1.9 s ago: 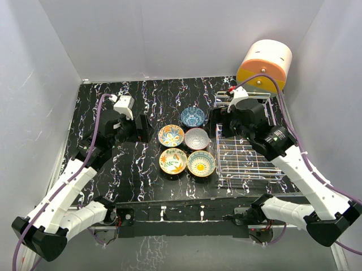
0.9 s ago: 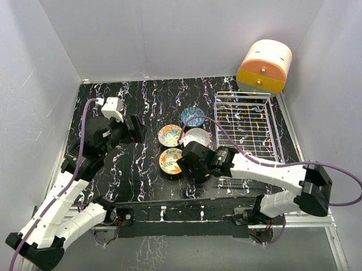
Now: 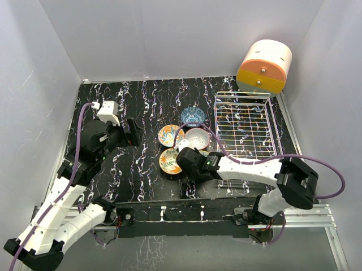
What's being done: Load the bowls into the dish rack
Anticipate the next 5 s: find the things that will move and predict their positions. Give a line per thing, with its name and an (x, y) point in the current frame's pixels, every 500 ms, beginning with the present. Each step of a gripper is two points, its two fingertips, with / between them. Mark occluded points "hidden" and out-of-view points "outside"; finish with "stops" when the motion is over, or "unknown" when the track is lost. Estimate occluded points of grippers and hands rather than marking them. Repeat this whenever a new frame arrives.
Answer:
yellow patterned bowl with sun motif: (201, 164) (201, 164) (201, 162) (203, 155) (212, 122) (223, 113) (227, 112) (228, 113) (231, 114) stops
robot's right gripper: (191, 173)/(198, 166) (192, 174)/(197, 170) (194, 169)/(195, 168) (182, 164)/(184, 163) (199, 124)/(200, 123) (223, 107)/(223, 107) (225, 105)/(225, 105) (227, 105)/(227, 106) (229, 106)/(229, 107) (232, 108)/(233, 109) (230, 107)/(230, 108)

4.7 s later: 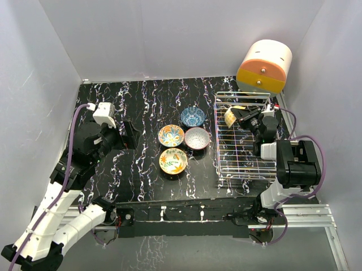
yellow patterned bowl with sun motif: (234, 116) (230, 115) (231, 114) (232, 115) (233, 120) (234, 127) (236, 127) (237, 128) (238, 131) stops
robot's right gripper: (233, 108)/(233, 109) (228, 106)/(228, 107) (230, 105)/(230, 106) (231, 109)/(231, 111) (234, 111)/(236, 118) (235, 118)/(238, 128) (234, 114)/(242, 129) (233, 118)/(243, 133) (234, 121)/(245, 136) (233, 122)/(244, 137) (237, 122)/(247, 137)

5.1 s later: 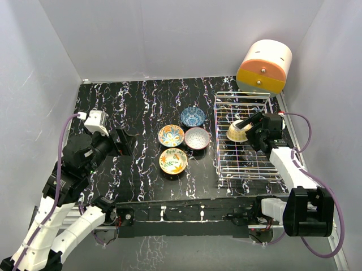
yellow patterned bowl with sun motif: (239, 132) (238, 136) (238, 137) (239, 137) (239, 137) (239, 137) (239, 136) (241, 138) (248, 147) (255, 156) (258, 162)
robot's left gripper: (115, 134)/(136, 136) (116, 134)/(137, 136) (116, 134)/(137, 137) (118, 132)/(139, 135) (119, 129)/(141, 133) (119, 127)/(141, 131) (120, 128)/(142, 131) (121, 130)/(142, 133) (121, 133)/(142, 136) (124, 135)/(144, 139) (122, 136)/(142, 141)
robot's right gripper: (237, 124)/(248, 140) (240, 133)/(252, 148) (242, 120)/(260, 130) (234, 134)/(255, 138) (229, 125)/(249, 127) (230, 128)/(250, 130) (234, 130)/(251, 132) (238, 128)/(249, 130) (249, 140)/(261, 143) (253, 147)/(265, 152) (257, 154)/(269, 160)

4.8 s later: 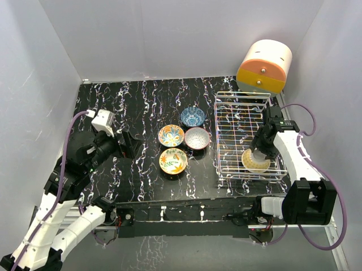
robot's left gripper: (122, 135)/(142, 140) (121, 137)/(141, 142) (121, 138)/(141, 144) (121, 139)/(141, 143) (121, 133)/(142, 136) (112, 126)/(135, 126) (106, 127)/(130, 126) (105, 131)/(129, 129) (105, 132)/(128, 130) (105, 134)/(128, 132) (104, 135)/(127, 133)
robot's right gripper: (255, 152)/(267, 158) (260, 155)/(271, 161) (258, 154)/(275, 164) (256, 133)/(277, 145) (213, 122)/(235, 127) (181, 141)/(202, 138) (182, 145)/(199, 140) (186, 144)/(199, 139) (186, 144)/(196, 140) (190, 144)/(193, 143) (188, 142)/(191, 142)

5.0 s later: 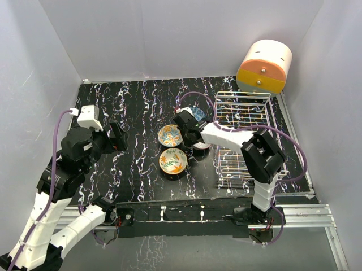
gray speckled bowl with red rim: (200, 138) (198, 132) (215, 116) (227, 113) (229, 116) (228, 115) (230, 116) (230, 117) (230, 119) (231, 121) (230, 128)
robot's left gripper: (104, 135)/(127, 133) (104, 135)/(127, 133) (105, 135)/(128, 133) (107, 134)/(130, 132) (110, 133)/(132, 132) (111, 132)/(133, 131) (110, 132)/(132, 130) (109, 134)/(132, 132) (110, 133)/(133, 132) (111, 134)/(133, 133) (112, 136)/(133, 134)
robot's right gripper: (188, 142)/(190, 142) (184, 134)/(186, 134) (206, 102)/(207, 102) (222, 107)/(223, 107) (228, 110)/(228, 111) (229, 108)/(229, 109) (231, 108)/(231, 109) (231, 110)/(231, 111) (235, 112)/(236, 118) (235, 117)/(237, 124) (237, 126)/(241, 135)

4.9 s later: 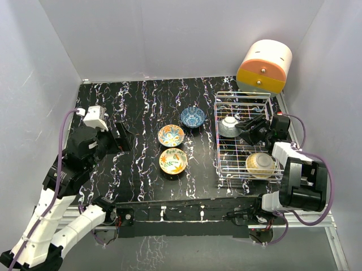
gray speckled bowl with red rim: (230, 127) (230, 132) (230, 133) (230, 133) (230, 133) (230, 133) (230, 133) (231, 138) (232, 148) (233, 158) (235, 162)
robot's left gripper: (112, 136)/(134, 134) (111, 137)/(133, 135) (112, 136)/(134, 135) (111, 135)/(133, 134) (110, 136)/(132, 135) (109, 136)/(131, 135) (109, 137)/(131, 136) (108, 138)/(130, 137) (110, 141)/(132, 140) (111, 143)/(132, 142) (111, 144)/(132, 144)
robot's right gripper: (237, 125)/(240, 134) (240, 122)/(246, 133) (243, 111)/(255, 124) (224, 117)/(243, 121) (225, 125)/(243, 125) (225, 127)/(240, 127) (227, 127)/(237, 127) (229, 131)/(239, 131) (231, 146)/(242, 146) (230, 154)/(241, 155) (231, 157)/(242, 159)

